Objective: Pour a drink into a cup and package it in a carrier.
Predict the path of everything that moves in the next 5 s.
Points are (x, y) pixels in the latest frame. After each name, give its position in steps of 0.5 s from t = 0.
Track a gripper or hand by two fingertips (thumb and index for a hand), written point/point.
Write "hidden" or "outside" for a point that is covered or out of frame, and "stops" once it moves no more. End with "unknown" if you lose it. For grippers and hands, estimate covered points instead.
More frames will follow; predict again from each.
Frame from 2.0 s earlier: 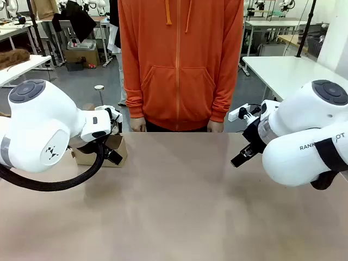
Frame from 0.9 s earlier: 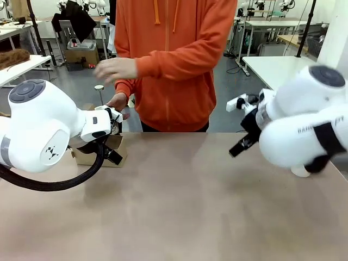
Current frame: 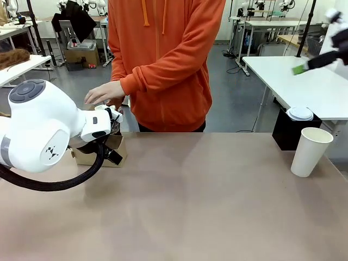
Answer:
glass French press: (106, 124) (106, 124) (106, 124) (106, 124) (106, 124) (106, 124) (104, 118) (98, 102) (95, 91) (100, 83) (114, 71)
hand on the left: (109, 104)/(113, 114) (109, 104)/(113, 114) (109, 104)/(113, 114) (109, 104)/(113, 114) (109, 104)/(113, 114) (109, 104)/(113, 114) (106, 99)/(110, 108) (101, 84)/(104, 92) (98, 73)/(101, 81) (102, 64)/(105, 73) (113, 51)/(115, 60)
hand on the right: (95, 103)/(85, 102) (97, 106)/(87, 104) (99, 107)/(89, 104) (101, 108)/(91, 103) (102, 109)/(92, 105) (101, 109)/(91, 105) (99, 103)/(88, 99) (92, 87)/(80, 83) (88, 75)/(76, 71) (93, 64)/(80, 61) (110, 48)/(95, 44)
robot's right gripper: (297, 74)/(293, 74) (321, 90)/(326, 91) (323, 92)/(329, 94) (323, 96)/(329, 100) (337, 114)/(343, 123) (337, 126)/(343, 138) (329, 137)/(335, 149) (320, 143)/(327, 156) (314, 142)/(319, 154) (303, 144)/(308, 156) (296, 145)/(300, 155)

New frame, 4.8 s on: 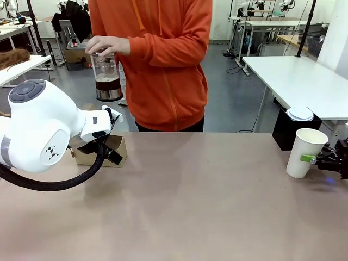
white paper cup: (306, 153) (305, 153) (285, 138) (260, 130) (234, 131) (233, 134) stops
glass French press: (107, 75) (126, 65) (133, 63) (141, 62) (149, 63) (162, 67) (191, 83) (203, 96) (210, 104) (212, 104) (214, 103)
hand on the left: (107, 56)/(109, 65) (122, 45)/(125, 53) (129, 43)/(130, 52) (135, 43)/(134, 52) (141, 44)/(140, 53) (152, 46)/(151, 56) (186, 60)/(182, 70) (204, 75)/(200, 83) (217, 84)/(213, 91) (222, 84)/(218, 91) (226, 84)/(222, 91)
hand on the right: (100, 55)/(86, 51) (125, 37)/(109, 33) (134, 35)/(119, 30) (144, 34)/(131, 28) (156, 35)/(145, 31) (173, 40)/(159, 34) (197, 57)/(188, 51) (208, 69)/(214, 75) (216, 77)/(232, 90) (221, 79)/(236, 94) (225, 81)/(240, 97)
robot's right gripper: (296, 145)/(301, 156) (296, 145)/(300, 155) (294, 130)/(295, 138) (246, 121)/(240, 126) (232, 125)/(224, 130) stops

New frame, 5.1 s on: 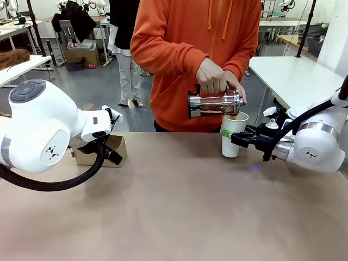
glass French press: (214, 103) (214, 104) (214, 104) (206, 108) (171, 112) (117, 118) (100, 123) stops
white plastic lid: (300, 113) (300, 113) (300, 113) (300, 113) (300, 113) (300, 113) (300, 113) (300, 113) (300, 113) (295, 100) (266, 94)
hand on the left: (227, 84)/(223, 91) (227, 84)/(222, 91) (226, 84)/(221, 91) (205, 86)/(202, 95) (165, 89)/(162, 98) (117, 96)/(116, 103) (99, 102)/(103, 110) (136, 113)/(136, 119) (176, 124)/(177, 129) (207, 134)/(211, 143) (216, 141)/(219, 154)
hand on the right: (226, 82)/(240, 97) (225, 80)/(240, 97) (224, 78)/(240, 96) (204, 75)/(214, 88) (167, 79)/(167, 86) (137, 94)/(131, 97) (181, 108)/(180, 116) (243, 102)/(254, 107) (285, 101)/(302, 105) (285, 93)/(303, 99) (256, 87)/(268, 98)

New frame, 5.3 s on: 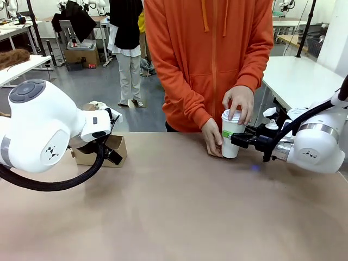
white paper cup: (233, 134) (232, 135) (232, 135) (232, 135) (232, 135) (232, 135) (235, 129) (249, 103) (257, 91) stops
glass French press: (100, 123) (100, 123) (100, 123) (100, 123) (100, 123) (100, 123) (106, 122) (145, 118) (202, 106) (233, 84) (248, 67)
white plastic lid: (234, 116) (235, 117) (235, 118) (235, 118) (235, 117) (236, 117) (239, 110) (254, 78) (263, 62) stops
hand on the left: (221, 143)/(222, 156) (222, 144)/(223, 157) (223, 145)/(223, 158) (201, 133)/(204, 141) (165, 123)/(167, 129) (123, 112)/(124, 119) (107, 100)/(108, 107) (147, 97)/(144, 105) (194, 92)/(192, 100) (227, 77)/(226, 82) (245, 61)/(243, 66)
hand on the right: (226, 108)/(230, 119) (224, 111)/(234, 123) (222, 115)/(238, 127) (227, 105)/(238, 116) (227, 106)/(232, 114) (221, 122)/(224, 127) (221, 129)/(223, 132) (221, 121)/(223, 126) (205, 109)/(208, 114) outside outside
robot's right gripper: (231, 128)/(224, 133) (232, 128)/(224, 133) (232, 129)/(224, 134) (232, 129)/(224, 134) (232, 129)/(224, 134) (232, 129)/(224, 134) (233, 124)/(226, 130) (246, 94)/(241, 98) (249, 84)/(244, 89) stops

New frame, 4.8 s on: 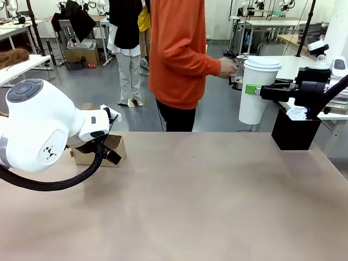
glass French press: (241, 73) (259, 59) (281, 52) (293, 57) (299, 61) (303, 64) stops
cardboard cup carrier: (98, 145) (98, 145) (98, 145) (98, 145) (98, 145) (98, 145) (98, 145) (98, 145) (97, 144) (117, 150) (143, 157)
white lidded cup: hidden hidden (81, 136) (81, 136) (81, 136) (81, 136) (81, 136) (81, 136) (80, 136) (100, 141) (126, 147)
hand on the left: (238, 66)/(237, 71) (255, 52)/(254, 57) (280, 49)/(278, 54) (293, 51)/(291, 57) (296, 56)/(294, 61) (298, 59)/(295, 64) (281, 61)/(282, 67) (226, 75)/(222, 78) (201, 73)/(198, 77) (177, 76)/(175, 79) (154, 80)/(152, 83)
hand on the right: outside outside outside outside outside outside outside outside (234, 75)/(235, 78) (224, 78)/(226, 81) (212, 82)/(214, 85)
robot's left gripper: (118, 162)/(99, 151) (117, 162)/(99, 150) (108, 140)/(86, 131) (98, 111)/(73, 106) (106, 111)/(82, 108) (100, 116)/(85, 114) (97, 116)/(85, 115) (90, 115)/(89, 115) (90, 115)/(89, 115) (97, 106)/(96, 106) (137, 109)/(136, 109)

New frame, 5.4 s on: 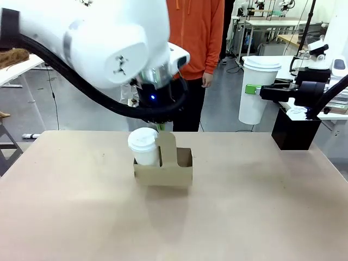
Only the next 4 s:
white paper cup: (257, 92) (257, 92) (257, 92) (256, 93) (240, 94) (220, 95) (214, 102) (206, 113) (193, 130)
white plastic lid: (263, 63) (263, 63) (263, 63) (261, 65) (244, 67) (222, 68) (215, 76) (208, 88) (196, 106)
cardboard cup carrier: (164, 162) (167, 169) (168, 171) stops
white lidded cup: (146, 152) (151, 160) (152, 164) stops
hand on the left: (136, 83)/(134, 86) outside outside (141, 110)/(138, 113) (146, 113)/(143, 117) (151, 119)/(149, 123) (144, 128)/(141, 132) outside outside
hand on the right: (203, 85)/(205, 88) (207, 92)/(209, 95) (203, 97)/(205, 100) (201, 102)/(203, 105) (207, 113)/(210, 117) (214, 124)/(217, 128) (218, 126)/(221, 130) (216, 129)/(219, 133) outside
robot's left gripper: (163, 127)/(163, 127) (175, 142)/(174, 142) (175, 141)/(174, 141) (188, 140)/(162, 139) (180, 125)/(158, 124) (148, 110)/(125, 103) (115, 118)/(107, 108) (122, 115)/(112, 105) (106, 126)/(102, 113)
robot's right gripper: (250, 86)/(245, 90) (250, 86)/(245, 90) (250, 86)/(245, 90) (250, 86)/(245, 90) (236, 91)/(233, 93) (209, 89)/(210, 93) (203, 99)/(208, 106) (199, 105)/(205, 112) (181, 124)/(188, 134)

